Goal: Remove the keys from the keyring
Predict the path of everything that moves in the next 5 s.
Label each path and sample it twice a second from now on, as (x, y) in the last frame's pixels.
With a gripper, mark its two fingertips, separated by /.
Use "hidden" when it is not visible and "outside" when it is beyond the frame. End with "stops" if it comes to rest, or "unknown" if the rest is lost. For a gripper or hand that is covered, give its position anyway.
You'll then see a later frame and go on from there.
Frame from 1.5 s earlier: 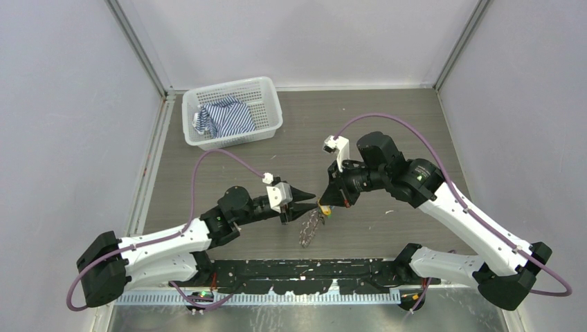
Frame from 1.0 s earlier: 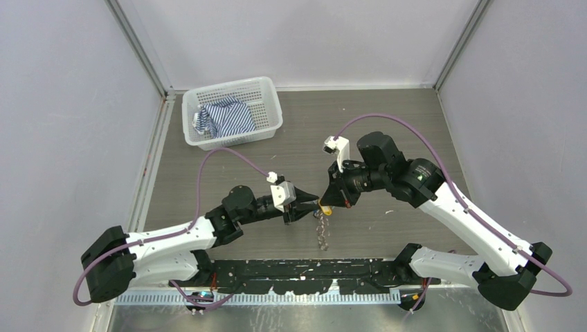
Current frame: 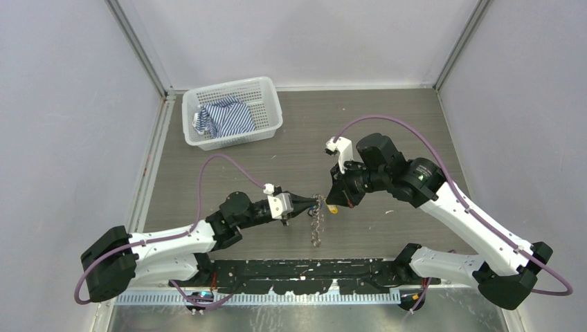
large metal keyring with tagged keys: (317, 220) (320, 212) (323, 205) (324, 197) (325, 187) (327, 183) (321, 187) (317, 193) (316, 197) stops
key with yellow tag: (332, 208) (332, 201) (331, 193) (332, 183) (333, 172) (332, 172) (327, 179) (327, 185) (327, 190) stops
robot's left gripper: (317, 200)/(317, 200) (317, 197)/(317, 199) (308, 183)/(314, 195) (310, 183)/(321, 196) (307, 173)/(323, 185) (319, 169)/(335, 184) (317, 166)/(330, 181) (317, 169)/(328, 184) (319, 177)/(327, 190) stops
robot's right gripper: (329, 200)/(329, 200) (329, 200)/(329, 200) (330, 195)/(330, 195) (328, 175)/(329, 174) (332, 163)/(332, 163) (331, 161)/(331, 161) (325, 171)/(325, 171) (323, 176)/(323, 176) (322, 180)/(323, 180) stops

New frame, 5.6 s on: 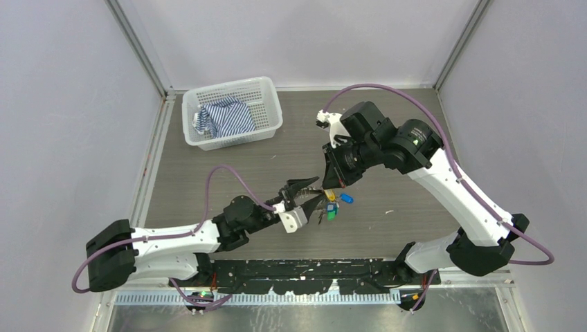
large metal keyring with tagged keys: (318, 201) (318, 200) (317, 202) (316, 205) (318, 211) stops
key with yellow tag: (330, 194) (330, 195) (330, 197) (329, 199) (332, 205) stops
robot's left gripper: (319, 178)/(326, 193) (321, 180)/(327, 197) (319, 184)/(324, 204) (316, 174)/(322, 196) (323, 189)/(323, 211) (324, 189)/(324, 213) (329, 190)/(329, 212) (329, 192)/(329, 211) (328, 191)/(329, 209) stops
robot's right gripper: (326, 186)/(326, 186) (326, 186)/(326, 186) (326, 187)/(326, 186) (325, 190)/(325, 190) (329, 195)/(329, 195) stops

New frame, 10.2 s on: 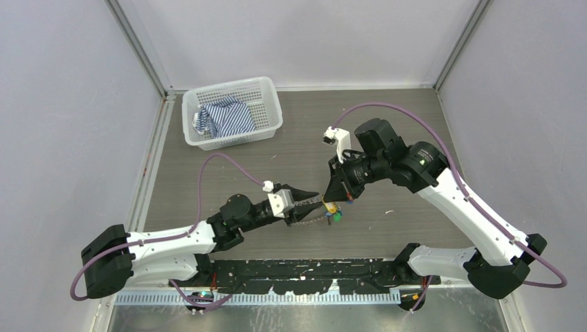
large metal keyring with tagged keys: (316, 212) (316, 208) (314, 206) (315, 206) (316, 206) (317, 205) (319, 203) stops

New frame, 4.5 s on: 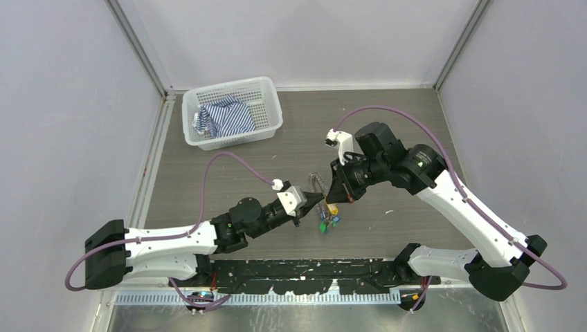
key with yellow tag: (332, 209) (332, 205) (333, 200) (333, 195) (331, 198) stops
robot's right gripper: (329, 200)/(329, 200) (330, 198)/(330, 197) (330, 193)/(330, 192) (329, 186)/(329, 186) (327, 189)/(327, 189) stops

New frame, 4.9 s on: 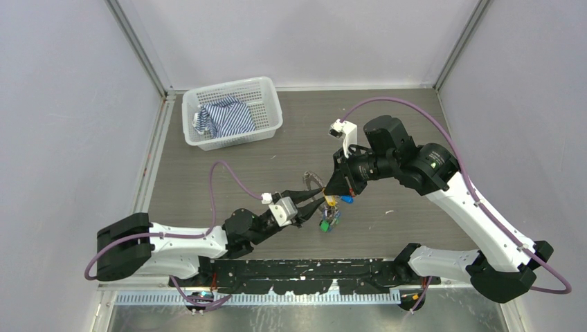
large metal keyring with tagged keys: (321, 199) (319, 198) (317, 197) (315, 195) (313, 194) (306, 199) (307, 199) (312, 197) (313, 197) stops
key with yellow tag: (331, 200) (330, 200) (330, 198) (330, 196) (329, 194) (324, 198) (322, 199) (322, 200) (319, 204) (320, 202) (323, 198)
robot's left gripper: (323, 189)/(327, 195) (321, 187)/(325, 193) (323, 187)/(326, 191) (321, 187)/(322, 188) (320, 185)/(320, 185) (312, 189)/(313, 190) (312, 190)/(313, 190) (311, 187)/(312, 187) (311, 188)/(311, 188) (312, 189)/(313, 189) (311, 194)/(311, 194)
robot's right gripper: (326, 191)/(326, 191) (326, 191)/(326, 191) (326, 192)/(326, 191) (325, 187)/(326, 187) (328, 183)/(329, 183) (322, 191)/(322, 191) (323, 188)/(323, 188) (322, 192)/(322, 192) (320, 195)/(320, 194) (317, 200)/(317, 200) (323, 190)/(323, 190)

